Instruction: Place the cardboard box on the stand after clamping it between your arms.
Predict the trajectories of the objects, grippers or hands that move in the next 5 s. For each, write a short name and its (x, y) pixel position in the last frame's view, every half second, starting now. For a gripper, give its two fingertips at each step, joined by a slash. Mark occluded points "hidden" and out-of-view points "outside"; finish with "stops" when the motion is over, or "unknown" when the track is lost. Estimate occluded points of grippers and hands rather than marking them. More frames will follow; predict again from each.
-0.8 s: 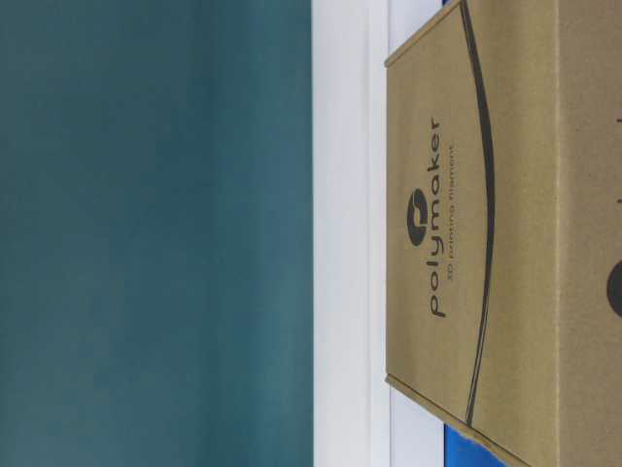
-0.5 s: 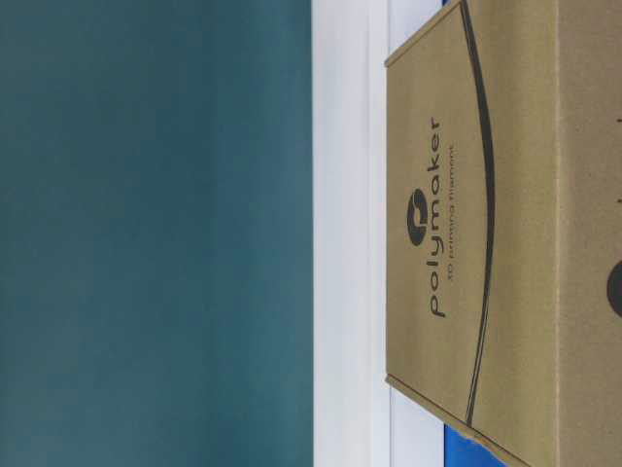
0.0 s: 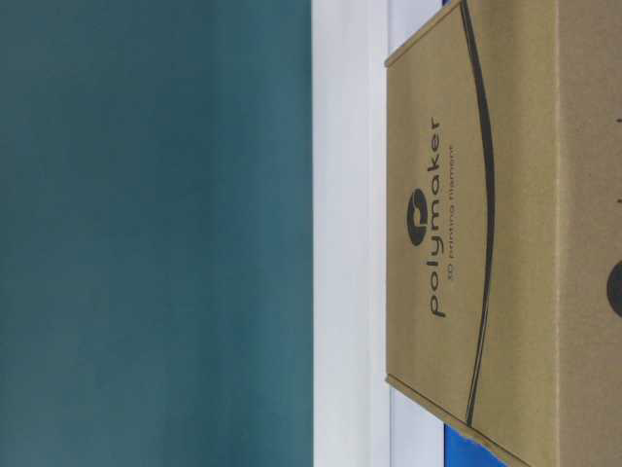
brown cardboard box: (525, 230) (525, 230) (525, 231) (525, 232) (398, 227) (179, 218) (167, 222) (201, 192) (203, 206) (212, 219) (234, 220)
left gripper: outside outside outside (478, 416)/(484, 424) (371, 422)/(377, 429) (185, 431)/(191, 438) (189, 417)/(195, 424) (242, 402)/(249, 415) (221, 388)/(227, 400) (204, 369)/(210, 380) (203, 348)/(208, 358)
right gripper: outside outside outside (478, 31)/(484, 23) outside outside outside (192, 47)/(197, 37) (208, 63)/(213, 53) (245, 80)/(249, 70) (283, 84)/(287, 73)

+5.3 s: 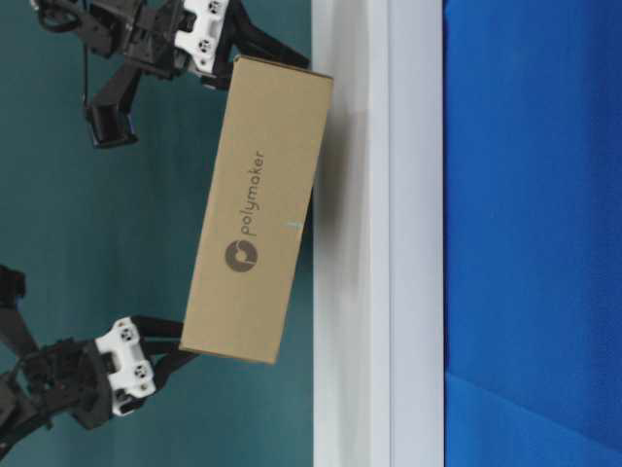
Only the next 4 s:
brown cardboard box: (257, 211) (277, 206) (300, 215) (310, 213) stops
left gripper: (212, 335)/(216, 344) (258, 336)/(262, 345) (278, 345)/(282, 354) (256, 343)/(260, 351) (201, 381)/(206, 389) (125, 414)/(137, 425) outside outside outside
right gripper: (304, 75)/(309, 63) (294, 81)/(298, 71) (315, 87)/(319, 77) (307, 81)/(310, 72) (216, 55)/(224, 46) (106, 37)/(119, 31) outside outside outside

